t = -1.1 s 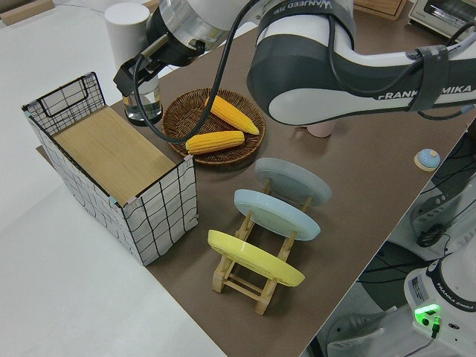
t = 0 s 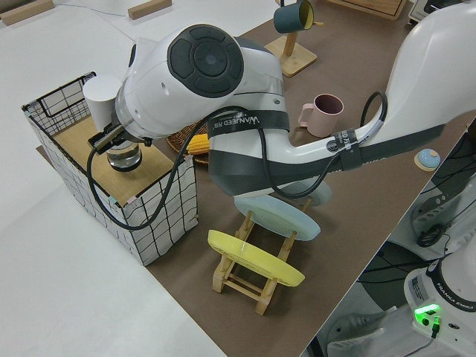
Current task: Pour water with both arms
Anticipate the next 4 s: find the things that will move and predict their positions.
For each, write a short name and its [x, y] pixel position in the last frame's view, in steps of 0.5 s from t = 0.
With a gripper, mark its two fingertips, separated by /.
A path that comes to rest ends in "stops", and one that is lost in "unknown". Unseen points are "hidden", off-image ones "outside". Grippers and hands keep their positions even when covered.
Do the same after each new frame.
robot's left gripper: [128, 126]/[101, 144] [124, 125]/[98, 142] [122, 130]/[96, 147] [123, 128]/[90, 149] [122, 123]/[83, 150] [142, 125]/[104, 154] [185, 101]/[150, 127] [242, 58]/[211, 79] [282, 37]/[255, 53]

